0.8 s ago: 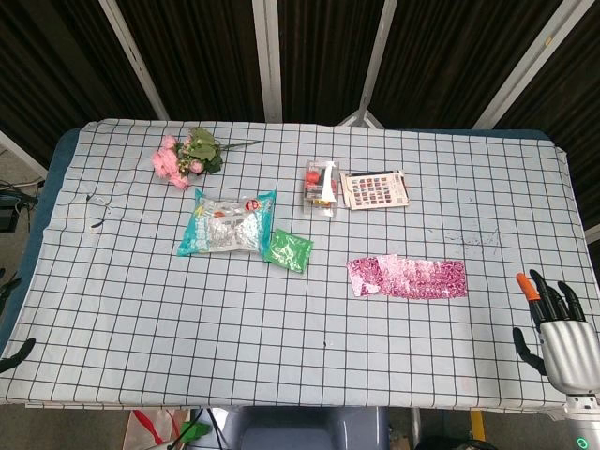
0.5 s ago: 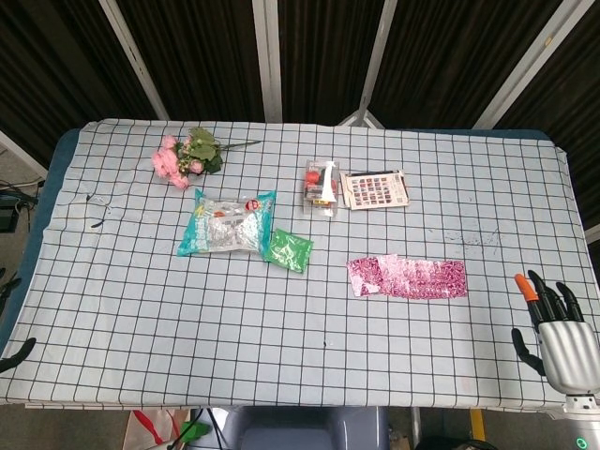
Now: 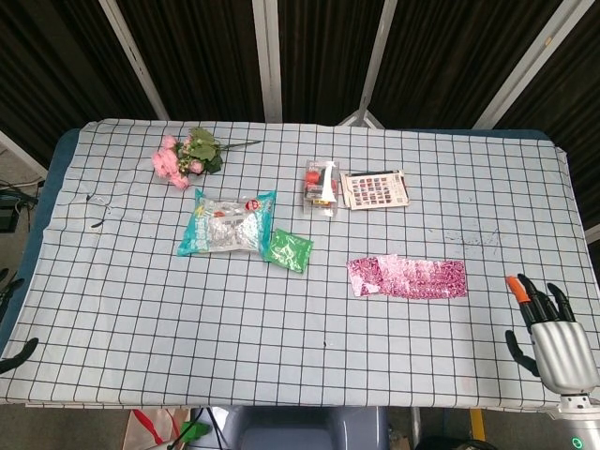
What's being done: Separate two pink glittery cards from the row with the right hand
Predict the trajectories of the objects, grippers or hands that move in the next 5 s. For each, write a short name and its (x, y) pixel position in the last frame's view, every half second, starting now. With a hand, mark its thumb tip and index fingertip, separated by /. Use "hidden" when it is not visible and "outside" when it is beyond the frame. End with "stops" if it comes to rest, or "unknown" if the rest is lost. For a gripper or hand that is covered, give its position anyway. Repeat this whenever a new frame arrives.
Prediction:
pink glittery card: (364, 277) (364, 277) (364, 277) (364, 277) (364, 277) (364, 277) (361, 278) (348, 282) (329, 287) (322, 292) (322, 292)
right hand: (509, 332)/(510, 278) (475, 327)/(468, 275) (444, 330)/(425, 277) (414, 331)/(386, 279) (390, 329)/(363, 279) (389, 327)/(361, 278) (388, 329)/(361, 280) (377, 333)/(349, 284) (357, 336)/(330, 289) (365, 328)/(339, 278) (388, 321)/(364, 270)

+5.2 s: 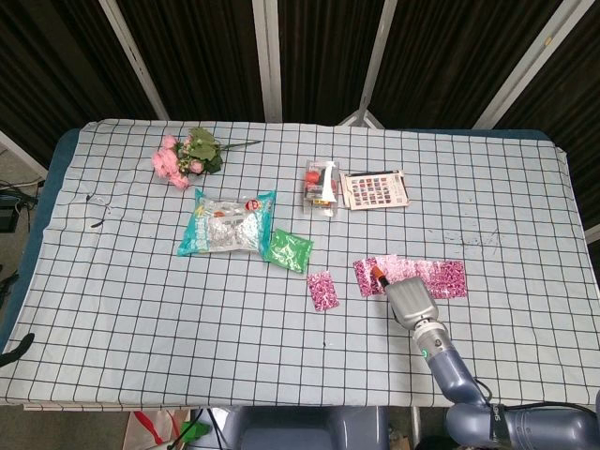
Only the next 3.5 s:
pink glittery card: (369, 277) (369, 277) (367, 279) (368, 296) (369, 315) stops
left hand: (32, 335)/(18, 275) (33, 335)/(19, 275) (33, 335)/(19, 275) (33, 335)/(19, 275) (33, 336)/(19, 276) (35, 337)/(21, 276) (35, 336)/(21, 275) (39, 341)/(28, 281)
right hand: (397, 320)/(373, 268) (395, 323)/(372, 274) (394, 328)/(369, 277) (397, 345)/(371, 294) (402, 364)/(374, 314) (405, 368)/(376, 313) (433, 315)/(425, 266) (530, 326)/(539, 272)

